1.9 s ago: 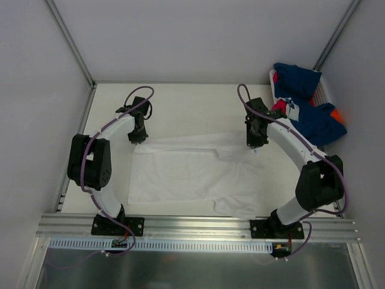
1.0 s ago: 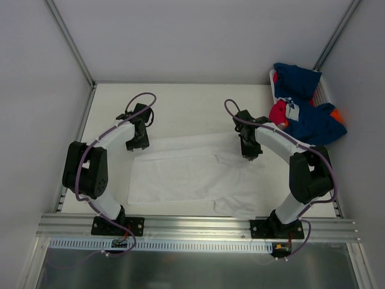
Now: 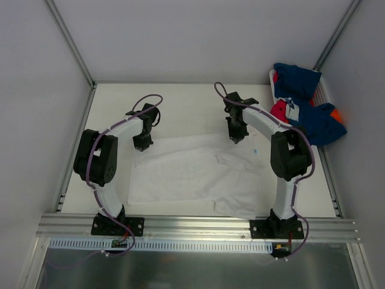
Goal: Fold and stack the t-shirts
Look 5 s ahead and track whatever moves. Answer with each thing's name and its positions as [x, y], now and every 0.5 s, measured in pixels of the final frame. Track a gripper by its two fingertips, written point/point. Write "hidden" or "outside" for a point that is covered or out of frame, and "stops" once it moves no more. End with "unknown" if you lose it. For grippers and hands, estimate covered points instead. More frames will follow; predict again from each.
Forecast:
white t-shirt: [198, 172] [198, 171] [197, 158] [195, 144] stops
robot's left gripper: [141, 150]/[142, 150] [143, 149]/[144, 149] [142, 137]/[143, 137] [145, 119]/[145, 119] [125, 93]/[133, 91] [125, 157]/[139, 154] [125, 168]/[138, 164] [127, 163]/[138, 160] [125, 162]/[136, 159] [130, 160]/[137, 158] [131, 162]/[137, 160]
robot's right gripper: [236, 142]/[236, 142] [238, 145]/[238, 145] [234, 133]/[234, 133] [234, 122]/[234, 122] [236, 96]/[243, 97] [231, 158]/[243, 158] [235, 178]/[248, 179] [233, 179]/[245, 181] [233, 181]/[246, 183] [235, 185]/[246, 186] [237, 185]/[244, 185]

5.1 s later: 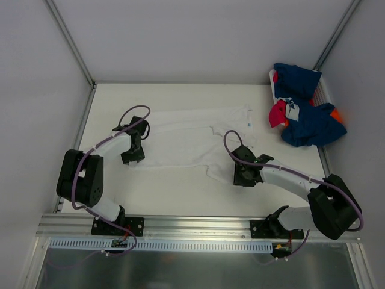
white t-shirt: [194, 142] [194, 142] [194, 142] [194, 141] [194, 138] [193, 134] [193, 130] [194, 127] [194, 126] [195, 124] [199, 121]
robot's left gripper: [129, 163]/[136, 161] [127, 169]/[135, 166] [131, 169]/[136, 168] [135, 168]/[135, 168] [135, 155]/[135, 155] [138, 146]/[139, 146] [137, 133]/[138, 133] [138, 127]/[138, 127] [139, 127]/[140, 127] [140, 122]/[140, 122] [130, 121]/[148, 119]
robot's right gripper: [236, 184]/[243, 185] [234, 183]/[240, 184] [232, 182]/[239, 183] [234, 181]/[234, 181] [233, 160]/[233, 160] [243, 142]/[243, 142] [243, 123]/[243, 123] [244, 116]/[244, 116] [245, 119]/[245, 119] [246, 117]/[246, 117] [243, 113]/[256, 115]

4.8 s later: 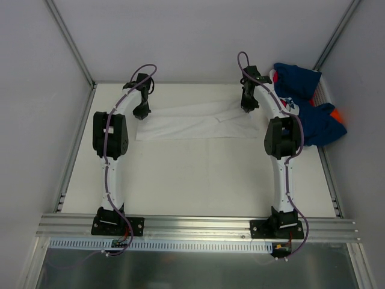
white t-shirt: [199, 121] [199, 121] [199, 121] [199, 121] [199, 121] [199, 120] [197, 123] [195, 134] [193, 147] [194, 154] [196, 157]
robot's left gripper: [140, 119]/[141, 119] [125, 113]/[144, 110] [141, 113]/[164, 110] [147, 122]/[148, 122] [154, 118]/[154, 118] [151, 124]/[151, 124] [147, 134]/[148, 134] [145, 160]/[146, 160] [157, 184]/[157, 184] [169, 197]/[170, 197] [188, 202]/[188, 202]
robot's right gripper: [248, 112]/[248, 112] [243, 108]/[257, 109] [228, 110]/[247, 108] [232, 139]/[232, 139] [239, 129]/[239, 129] [242, 123]/[242, 123] [240, 122]/[240, 122] [238, 121]/[238, 121] [238, 120]/[238, 120] [235, 118]/[235, 118] [230, 114]/[230, 115]

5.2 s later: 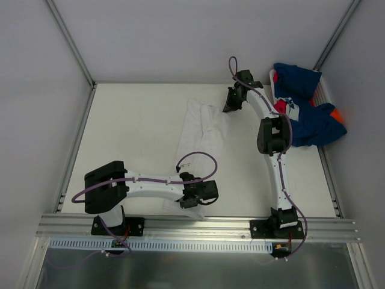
robot's left gripper: [189, 203]/[190, 203] [197, 201]/[198, 201] [193, 170]/[198, 169] [166, 145]/[172, 145] [161, 155]/[166, 155] [158, 158]/[162, 158] [154, 163]/[159, 162] [154, 164]/[158, 164] [154, 164]/[159, 164] [155, 167]/[159, 166] [156, 167]/[161, 166]
robot's right gripper: [224, 112]/[225, 112] [215, 106]/[215, 106] [209, 89]/[220, 96] [220, 78]/[236, 80] [208, 149]/[213, 148] [197, 180]/[204, 176] [182, 197]/[190, 193] [180, 202]/[184, 200] [180, 204]/[180, 204] [175, 211]/[180, 208] [168, 213]/[184, 201]

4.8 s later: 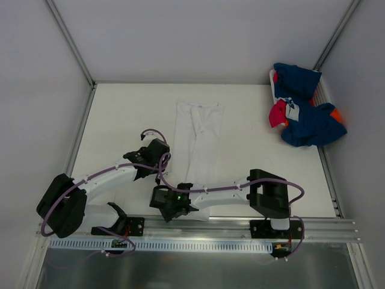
white t-shirt: [195, 161] [195, 161] [195, 161] [195, 161] [195, 161] [195, 161] [194, 162] [195, 157] [196, 148] [196, 138] [196, 131]
robot's left gripper: [155, 167]/[160, 166] [156, 182]/[161, 181] [166, 197]/[169, 196] [164, 205]/[167, 205] [166, 207]/[169, 206] [167, 211]/[170, 210] [168, 212]/[168, 212] [172, 203]/[172, 203] [174, 189]/[174, 189] [175, 161]/[175, 161] [181, 135]/[181, 135]
robot's right gripper: [169, 215]/[184, 206] [180, 209]/[198, 200] [198, 213]/[215, 207] [207, 214]/[223, 211] [196, 212]/[210, 212] [193, 214]/[206, 213] [203, 216]/[203, 216] [206, 212]/[206, 212] [205, 188]/[206, 188] [205, 165]/[205, 165] [208, 138]/[208, 138]

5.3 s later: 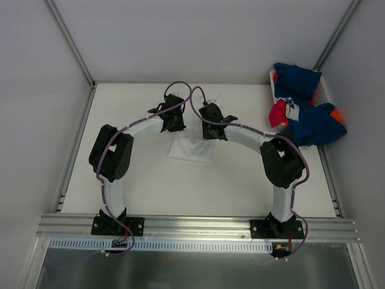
white t-shirt: [196, 128] [196, 127] [196, 127] [196, 127] [196, 126] [196, 128] [196, 134] [196, 140] stops
robot's left gripper: [182, 129]/[182, 129] [172, 122]/[187, 120] [181, 121]/[181, 121] [187, 145]/[188, 145] [189, 153]/[189, 153] [190, 155]/[190, 155] [193, 171]/[193, 171] [184, 147]/[190, 147] [162, 168]/[182, 168] [164, 173]/[180, 171] [172, 167]/[186, 167]
robot's right gripper: [207, 136]/[208, 136] [205, 127]/[217, 125] [214, 122]/[214, 122] [201, 143]/[201, 143] [196, 141]/[196, 141] [204, 133]/[204, 133] [212, 121]/[212, 121] [221, 121]/[236, 120] [216, 159]/[234, 160] [211, 166]/[225, 169] [212, 168]/[226, 172]

